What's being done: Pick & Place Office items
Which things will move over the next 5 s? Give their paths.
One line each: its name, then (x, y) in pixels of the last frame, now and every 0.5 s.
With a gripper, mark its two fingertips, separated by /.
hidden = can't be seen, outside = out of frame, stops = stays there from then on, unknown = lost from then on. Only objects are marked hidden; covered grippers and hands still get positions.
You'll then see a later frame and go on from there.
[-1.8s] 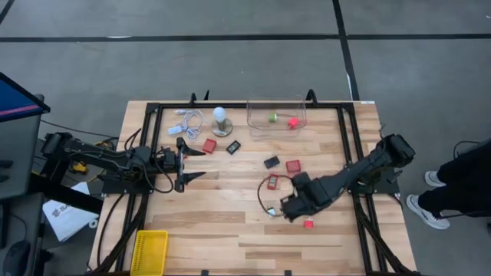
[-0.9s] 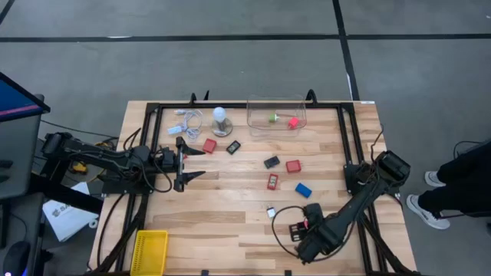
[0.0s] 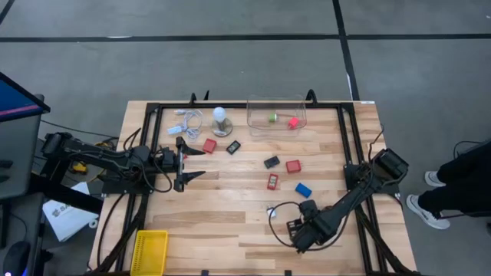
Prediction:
robot's right gripper: (302, 225)/(314, 223) (307, 220)/(313, 219) (296, 200)/(302, 199) (276, 148)/(281, 146) (280, 116)/(285, 115) (279, 116)/(284, 115) (271, 111)/(280, 108) (269, 149)/(275, 144) (288, 185)/(299, 177) (291, 189)/(304, 181) (292, 174)/(299, 161)

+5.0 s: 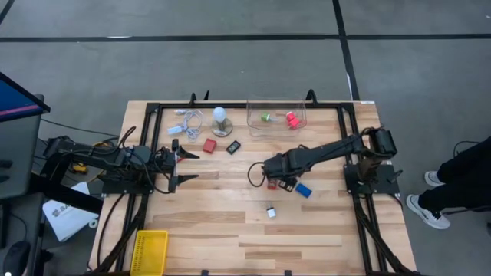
green binder clip: (266, 117) (266, 117) (266, 117) (266, 117) (266, 117) hidden (266, 117) (266, 117) (266, 117) hidden (255, 115)
red square box: hidden hidden (293, 166) (278, 164) (259, 160) (250, 128) hidden (282, 113) (281, 115) (280, 118) (279, 120)
red labelled eraser: (272, 182) (272, 182) (272, 182) (266, 189) (257, 198) (254, 202) stops
robot's right gripper: (292, 174)/(299, 161) (294, 175)/(296, 161) (294, 171)/(295, 156) (294, 172)/(296, 164) (265, 178)/(267, 169) (240, 137)/(247, 129) (266, 98)/(275, 96) (276, 109)/(285, 108) (277, 117)/(285, 115) (274, 118)/(285, 116) (265, 120)/(278, 115)

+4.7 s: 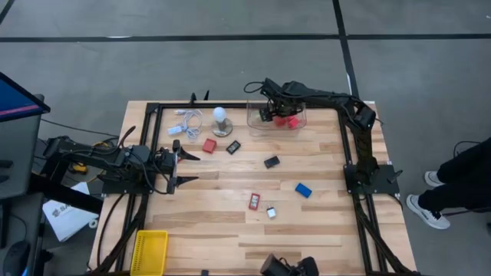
robot's right gripper: (270, 118)/(284, 115) (262, 121)/(274, 116) (254, 173)/(264, 162) (266, 209)/(277, 199) (268, 216)/(279, 208) (268, 213)/(276, 206) (272, 205)/(276, 201) (277, 154)/(282, 150) (276, 107)/(281, 105) (270, 114)/(274, 113) (268, 117)/(273, 116)

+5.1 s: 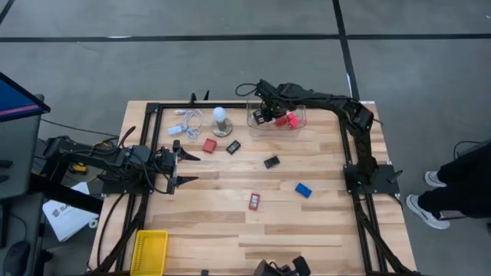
red square box: (209, 146) (209, 146) (209, 146) (209, 146) (209, 146) (209, 146) (209, 146) (210, 146) (212, 148) (219, 156) (237, 141)
robot's left gripper: (201, 160)/(199, 177) (201, 160)/(199, 177) (201, 162)/(199, 179) (200, 159)/(199, 175) (201, 143)/(209, 156) (202, 129)/(215, 140) (202, 138)/(216, 148) (204, 143)/(216, 152) (208, 145)/(214, 150) (214, 161)/(218, 170) (244, 162)/(246, 171)
robot's right gripper: (268, 117)/(273, 116) (269, 121)/(277, 117) (265, 139)/(270, 135) (268, 174)/(272, 168) (265, 196)/(270, 187) (268, 206)/(273, 196) (271, 211)/(276, 201) (271, 212)/(276, 201) (273, 215)/(278, 205) (284, 225)/(289, 215) (284, 222)/(290, 213)

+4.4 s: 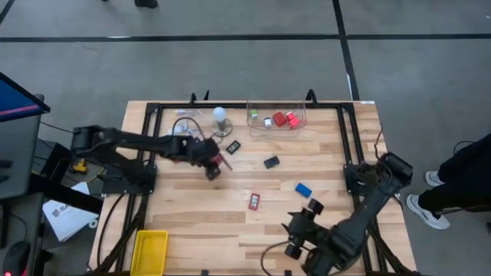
red square box: (216, 159) (233, 144) (251, 128) (269, 113) (267, 111) (266, 109) (265, 108) (271, 109) (275, 111) (269, 111) (269, 111)
robot's left gripper: (212, 157)/(217, 164) (237, 171)/(239, 180) (263, 126)/(266, 134) (269, 111)/(272, 118) (266, 108)/(269, 115) (266, 108)/(269, 114) (265, 108)/(269, 115) (266, 106)/(271, 114) (269, 121)/(269, 130) (223, 143)/(223, 156) (196, 152)/(200, 163)

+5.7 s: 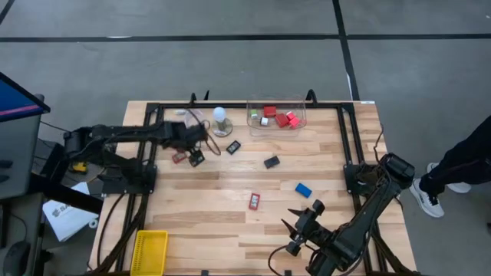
red labelled eraser: (180, 157) (180, 157) (180, 157) (179, 157) (177, 155) (180, 159) (184, 173) hidden hidden hidden hidden
robot's left gripper: (188, 140)/(197, 153) (176, 143)/(184, 157) (182, 148)/(187, 159) (181, 151)/(186, 162) (178, 152)/(184, 162) (180, 154)/(181, 156) (192, 172)/(192, 174) (184, 214)/(184, 216) (163, 235)/(163, 238) (156, 243)/(156, 246) (155, 244)/(155, 246)
robot's right gripper: (282, 218)/(288, 209) (282, 219)/(288, 210) (284, 224)/(289, 214) (285, 228)/(290, 219) stops

